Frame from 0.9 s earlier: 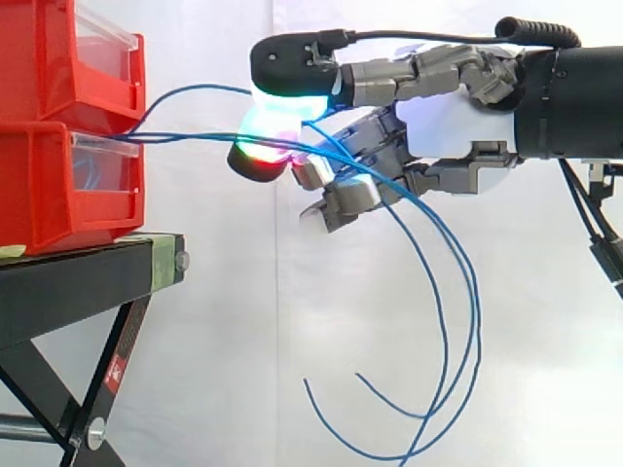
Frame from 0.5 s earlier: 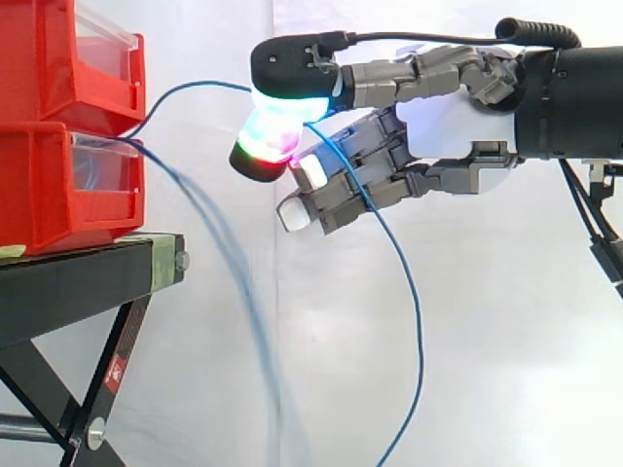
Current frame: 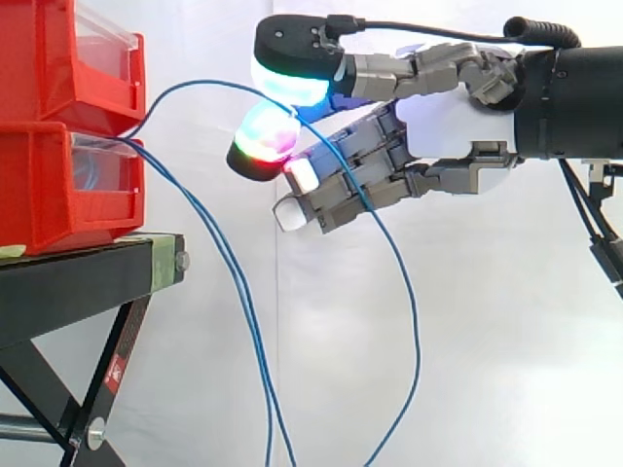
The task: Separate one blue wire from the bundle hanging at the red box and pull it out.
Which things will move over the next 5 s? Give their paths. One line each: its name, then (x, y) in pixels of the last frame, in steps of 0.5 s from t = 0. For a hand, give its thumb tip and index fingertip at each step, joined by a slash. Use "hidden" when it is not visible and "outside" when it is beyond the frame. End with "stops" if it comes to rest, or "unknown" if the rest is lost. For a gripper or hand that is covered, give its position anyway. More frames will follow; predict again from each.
blue wire: (352, 176) (354, 179) (352, 169) (350, 167) (349, 168) (350, 176) (348, 205) (337, 225) (326, 244) (321, 261) (334, 265)
blue wire: (246, 286) (226, 284) (234, 286) stops
blue wire: (238, 286) (220, 286) (228, 286) (225, 286) (225, 286) (224, 286) (225, 286) (224, 286) (223, 286) (221, 286) (213, 286)
five-fingered robot hand: (267, 87)/(274, 110) (266, 93)/(275, 112) (265, 89)/(272, 101) (265, 88)/(271, 99) (265, 90)/(271, 100) (269, 103)/(274, 112) (281, 151)/(286, 158) (306, 204)/(311, 209) (331, 258)/(335, 259) (358, 302)/(360, 301) (381, 307)/(383, 305)

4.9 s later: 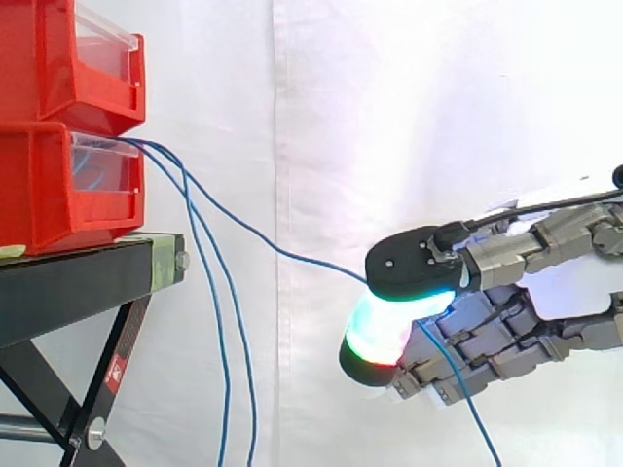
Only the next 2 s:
blue wire: (336, 268) (329, 257) stops
five-fingered robot hand: (383, 309)/(385, 307) (374, 300)/(376, 298) stops

